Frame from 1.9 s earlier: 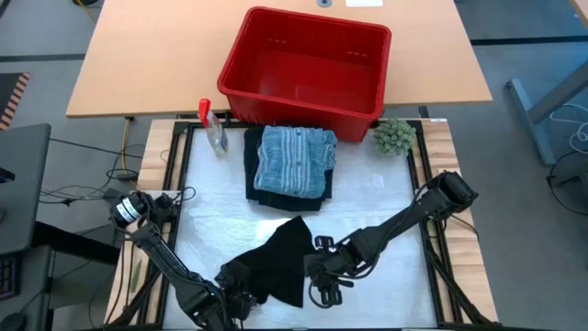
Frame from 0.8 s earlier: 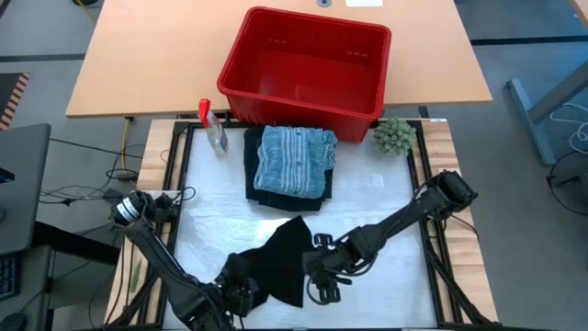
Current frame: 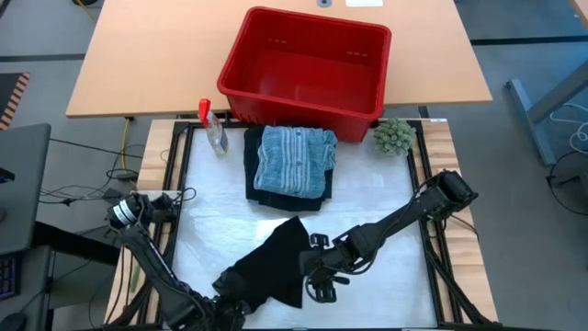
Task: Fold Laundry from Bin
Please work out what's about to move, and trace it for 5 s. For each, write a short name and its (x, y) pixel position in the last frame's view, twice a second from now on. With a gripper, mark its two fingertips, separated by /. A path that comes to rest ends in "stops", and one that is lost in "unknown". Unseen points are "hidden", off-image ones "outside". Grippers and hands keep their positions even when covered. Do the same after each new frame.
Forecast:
black Puma boxer briefs: (269, 266) (269, 266) (269, 266) (269, 266) (269, 266) (269, 267) (267, 270) (265, 273) (266, 271) (248, 263) (234, 257)
robot's left gripper: (242, 305)/(242, 305) (243, 309)/(243, 309) (240, 294)/(234, 304) (235, 298)/(228, 311) (237, 296)/(230, 309) (244, 291)/(241, 305) (245, 295)/(241, 309) (241, 300)/(240, 304) (234, 281)/(234, 281) (228, 262)/(228, 262) (233, 248)/(233, 248)
robot's right gripper: (307, 285)/(306, 269) (281, 312)/(273, 296) (252, 317)/(247, 299) (247, 321)/(243, 304) (258, 301)/(254, 288) (259, 298)/(259, 297) (250, 304)/(250, 303) (247, 306)/(247, 302) (258, 303)/(258, 291) (288, 264)/(288, 251) (268, 267)/(269, 253)

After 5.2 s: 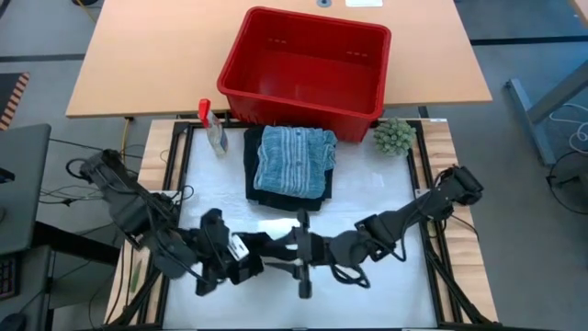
black Puma boxer briefs: (239, 257) (258, 266) (257, 265) (255, 265) (255, 268) (254, 268) (254, 267) (251, 269) (231, 246) (231, 230) (222, 251)
robot's left gripper: (242, 257)/(242, 257) (258, 264)/(258, 264) (259, 264)/(259, 264) (258, 265)/(258, 266) (259, 265)/(259, 276) (263, 261)/(264, 274) (262, 265)/(262, 266) (254, 275)/(254, 275) (226, 240)/(226, 240) (219, 225)/(219, 225) (222, 251)/(222, 251)
robot's right gripper: (265, 262)/(266, 243) (267, 277)/(265, 259) (264, 267)/(263, 255) (265, 268)/(265, 267) (265, 265)/(265, 264) (262, 263)/(262, 262) (265, 264)/(265, 261) (270, 276)/(270, 262) (294, 295)/(291, 281) (259, 282)/(259, 282) (231, 293)/(231, 293)

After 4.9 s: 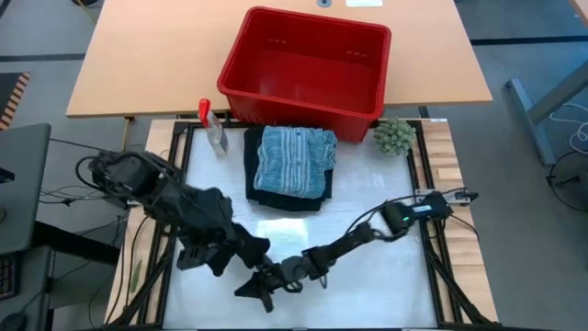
black Puma boxer briefs: (223, 247) (217, 266) (210, 284) (224, 281) (230, 274) (235, 257) (234, 241) (229, 226) (232, 200) (235, 174) (242, 143)
robot's left gripper: (222, 246)/(222, 246) (215, 265)/(215, 265) (216, 303)/(216, 303) (224, 290)/(224, 290) (218, 271)/(218, 271) (233, 243)/(233, 243) (241, 223)/(241, 223) (227, 206)/(227, 215) (204, 177)/(202, 184) (196, 173)/(194, 181) (199, 156)/(196, 164)
robot's right gripper: (235, 295)/(235, 295) (222, 280)/(222, 280) (208, 268)/(208, 268) (212, 264)/(212, 264) (220, 269)/(220, 269) (231, 253)/(231, 253) (221, 232)/(221, 232) (218, 226)/(218, 226) (217, 216)/(217, 216) (222, 171)/(221, 171) (230, 125)/(230, 125)

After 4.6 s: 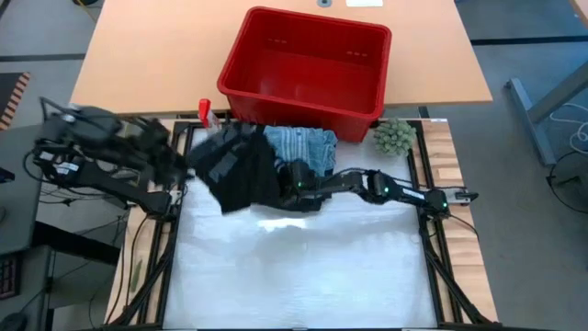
black Puma boxer briefs: (235, 168) (243, 136) (249, 114) (251, 108) (255, 107) (262, 107) (266, 101) (268, 97) (248, 104) (258, 122) (306, 121)
robot's left gripper: (197, 167)/(196, 176) (210, 158)/(206, 167) (225, 138)/(225, 155) (231, 126)/(238, 143) (232, 110)/(241, 125) (247, 116)/(253, 126) (247, 114)/(247, 114) (252, 109)/(252, 109) (238, 104)/(238, 104) (246, 114)/(246, 114) (304, 109)/(304, 109)
robot's right gripper: (225, 156)/(225, 156) (232, 120)/(232, 120) (245, 98)/(244, 97) (245, 96)/(245, 96) (247, 98)/(246, 98) (253, 102)/(253, 102) (268, 96)/(264, 95) (270, 106)/(267, 105) (293, 68)/(291, 68) (327, 32)/(326, 31) (360, 6)/(360, 5)

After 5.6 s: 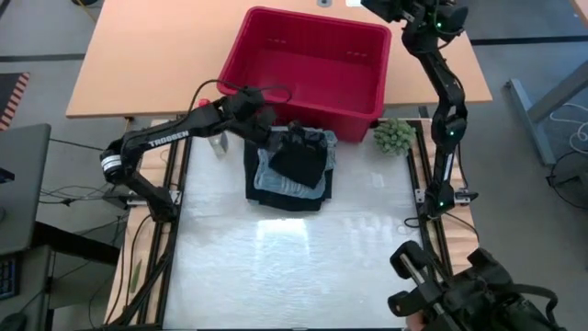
robot's left gripper: (287, 149)/(287, 149) (271, 143)/(272, 143) (266, 135)/(272, 135) (256, 122)/(260, 129) (237, 146)/(243, 156) (225, 144)/(230, 155) (236, 132)/(243, 143) (240, 129)/(248, 137) (239, 131)/(247, 139) (245, 173)/(252, 179) (280, 157)/(283, 164)
robot's right gripper: (365, 3)/(364, 2) (361, 6)/(360, 6) (355, 11)/(355, 10) (335, 72)/(334, 71) (303, 195)/(302, 195) (310, 199)/(310, 199) (347, 153)/(347, 152) (361, 120)/(362, 120) (364, 113)/(364, 113) (344, 163)/(346, 160) (308, 166)/(308, 166)

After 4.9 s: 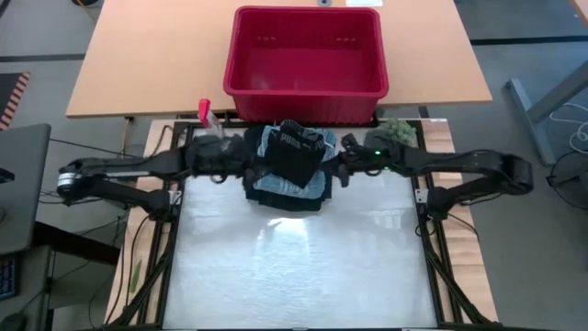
robot's left gripper: (270, 160)/(274, 168) (289, 134)/(292, 137) (281, 152)/(282, 153) (271, 124)/(275, 127) (255, 149)/(264, 154) (241, 163)/(254, 165) (237, 163)/(250, 164) (240, 165)/(253, 166) (249, 167)/(262, 168) (253, 170)/(265, 172) (254, 172)/(266, 174)
robot's right gripper: (316, 166)/(317, 164) (295, 155)/(295, 155) (296, 168)/(296, 168) (306, 147)/(306, 145) (320, 173)/(322, 168) (329, 166)/(334, 165) (322, 158)/(327, 159) (317, 168)/(325, 169) (321, 162)/(327, 162) (335, 164)/(342, 166) (315, 165)/(321, 168)

